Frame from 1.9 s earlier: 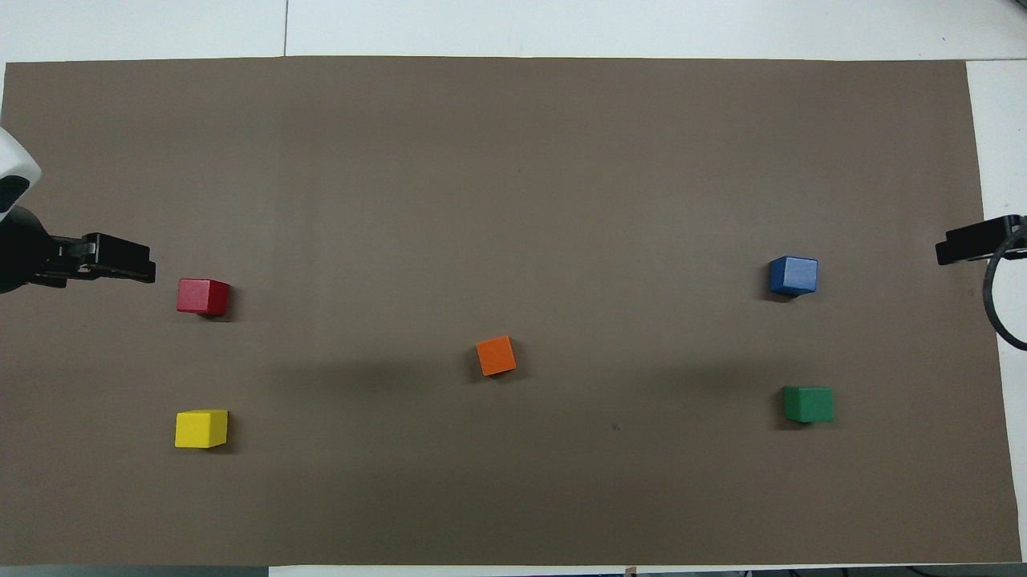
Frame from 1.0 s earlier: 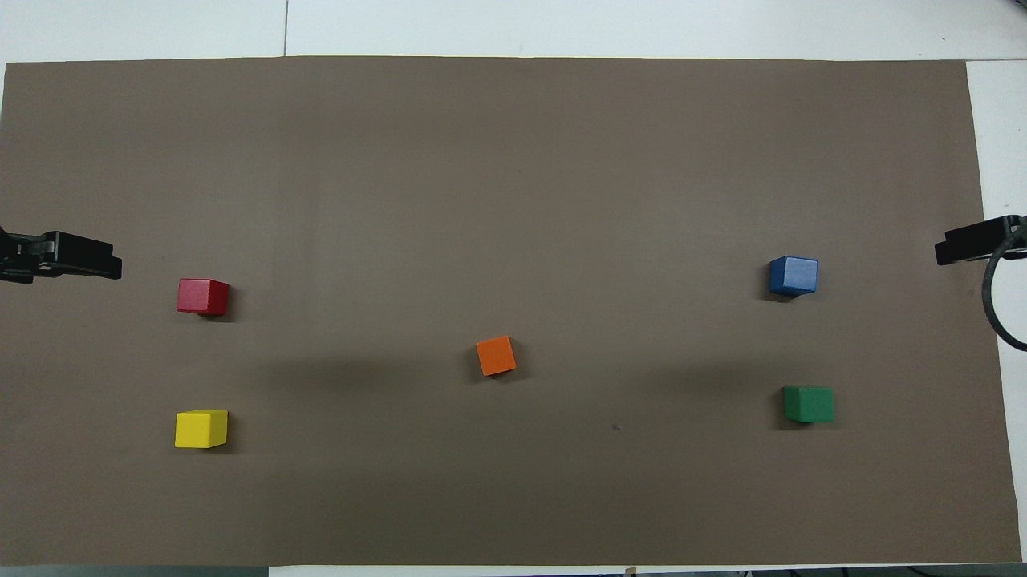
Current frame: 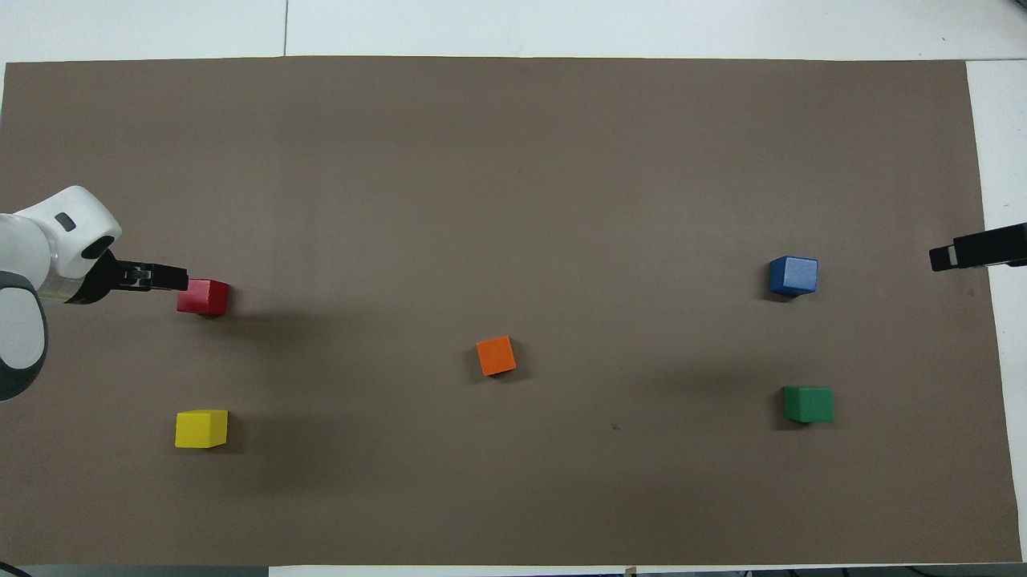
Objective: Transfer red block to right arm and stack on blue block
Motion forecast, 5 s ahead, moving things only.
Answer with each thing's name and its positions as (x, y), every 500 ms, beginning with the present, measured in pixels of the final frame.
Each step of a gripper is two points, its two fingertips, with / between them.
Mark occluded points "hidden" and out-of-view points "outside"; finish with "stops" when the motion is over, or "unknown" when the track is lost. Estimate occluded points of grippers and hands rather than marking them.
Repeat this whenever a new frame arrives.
red block: (204, 297) (204, 297) (204, 297) (198, 295) (170, 268) (177, 246) (220, 242) (248, 249) (302, 251) (341, 259) (366, 264)
robot's left gripper: (180, 280)/(116, 279) (204, 283)/(144, 280) (212, 285)/(154, 283) (212, 287)/(179, 286) (178, 254)/(142, 258) (183, 206)/(156, 236) (218, 217)/(205, 258) (242, 227)/(228, 274) (296, 227)/(285, 276) (334, 234)/(324, 285) (358, 239)/(348, 295)
robot's right gripper: (1010, 253)/(938, 259) (946, 261)/(892, 265) (870, 263)/(842, 265) (784, 265)/(784, 259) (683, 275)/(699, 266) (591, 292)/(622, 278) (557, 323)/(602, 309) (522, 330)/(576, 322) (488, 319)/(521, 315) (444, 300)/(477, 295) (406, 273)/(446, 268)

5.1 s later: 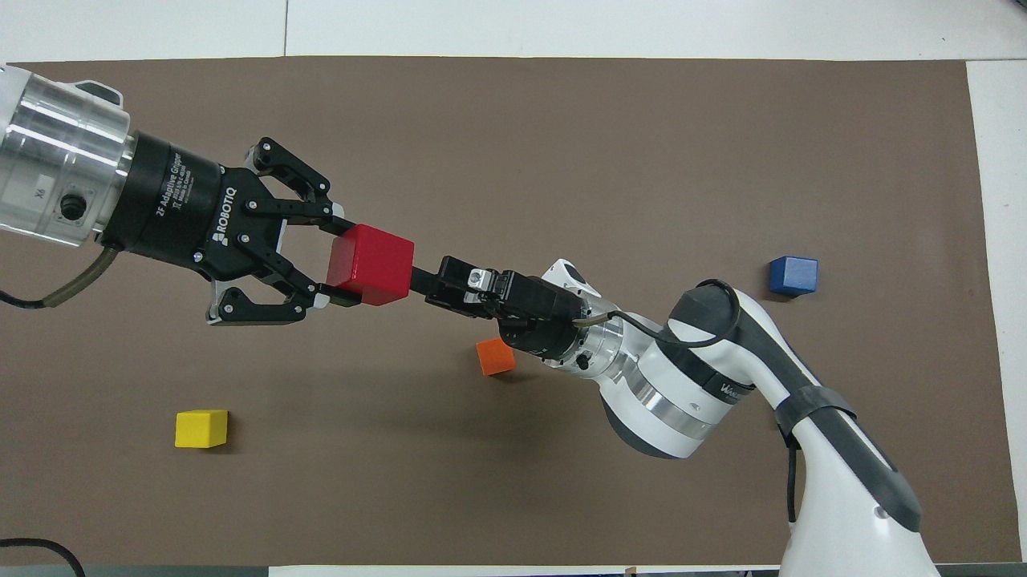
red block: (371, 264) (387, 260) (407, 260) (409, 256) (411, 249) (412, 245) (442, 226) (512, 213) (580, 234) (649, 267) (755, 291)
robot's left gripper: (363, 240)/(354, 296) (380, 235)/(372, 291) (399, 233)/(392, 289) (401, 232)/(395, 288) (402, 224)/(396, 280) (395, 207)/(385, 301) (397, 207)/(387, 307) (384, 208)/(377, 305) (269, 169)/(240, 253) (148, 194)/(81, 243) (135, 238)/(50, 254)
robot's right gripper: (400, 272)/(441, 266) (388, 268)/(431, 260) (381, 255)/(423, 236) (379, 243)/(403, 228) (379, 235)/(402, 219) (382, 230)/(404, 213) (408, 219)/(429, 200) (485, 201)/(499, 178) (555, 231)/(554, 211) (631, 260)/(614, 249) (746, 282)/(715, 281)

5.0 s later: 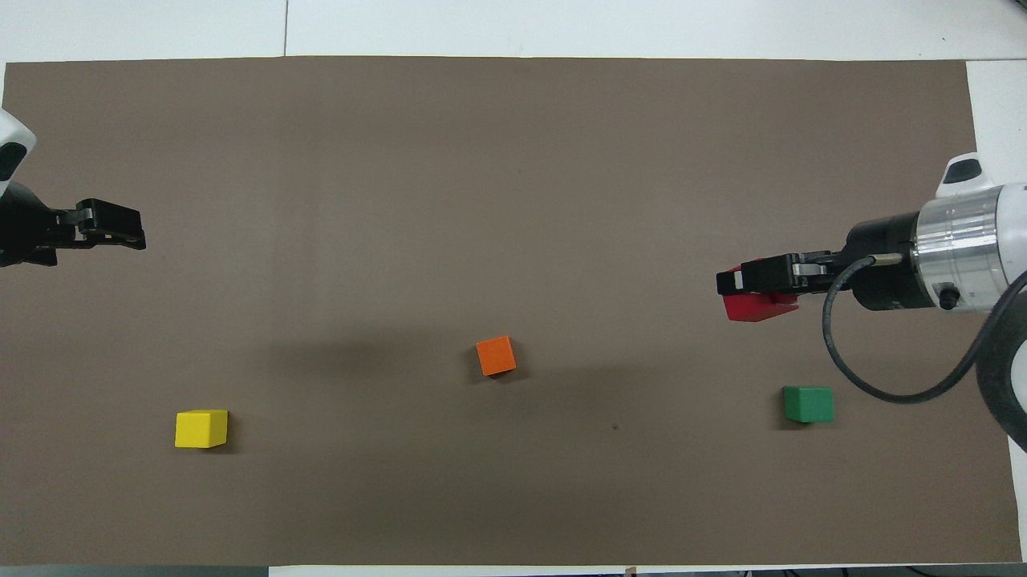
red block: (759, 292) (832, 301) (823, 289) (814, 278) stops
robot's left gripper: (135, 239)/(51, 254) (143, 240)/(59, 254) (145, 244)/(62, 259) (142, 233)/(58, 247) (133, 216)/(50, 232) (147, 217)/(63, 231) (154, 219)/(70, 233) (159, 233)/(76, 246) (192, 238)/(115, 252) (192, 257)/(113, 270) (187, 260)/(107, 273)
robot's right gripper: (751, 282)/(719, 282) (839, 287)/(795, 292) (849, 276)/(805, 281) (828, 265)/(788, 267) (829, 265)/(791, 265) (820, 264)/(782, 264) (824, 264)/(787, 263) (825, 264)/(787, 262) (841, 264)/(780, 260) (912, 237)/(838, 237) (989, 244)/(905, 252)

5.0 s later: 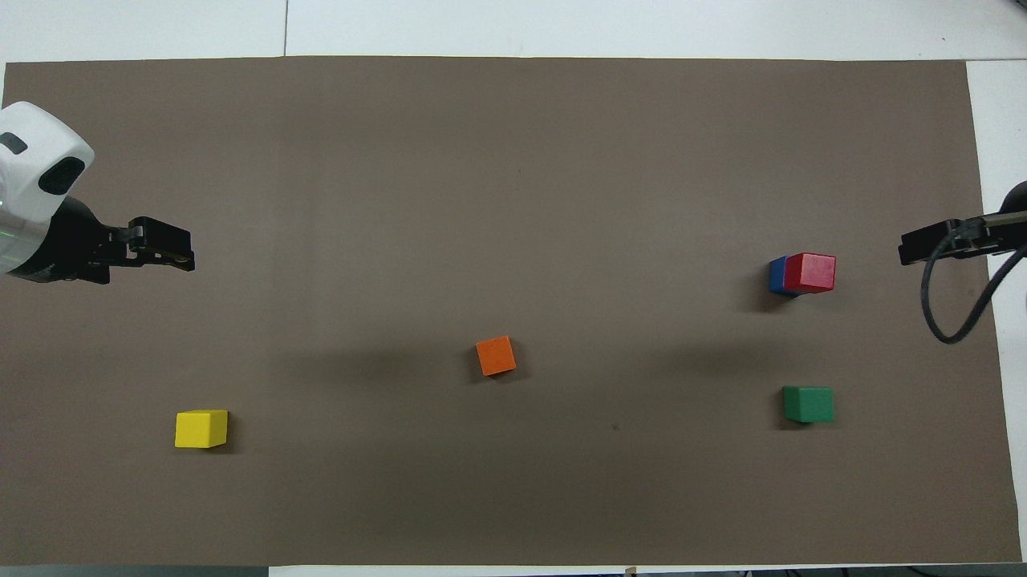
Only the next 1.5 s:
robot's right gripper: (992, 244)/(907, 253) outside/(971, 252) outside/(961, 256) outside/(963, 253)

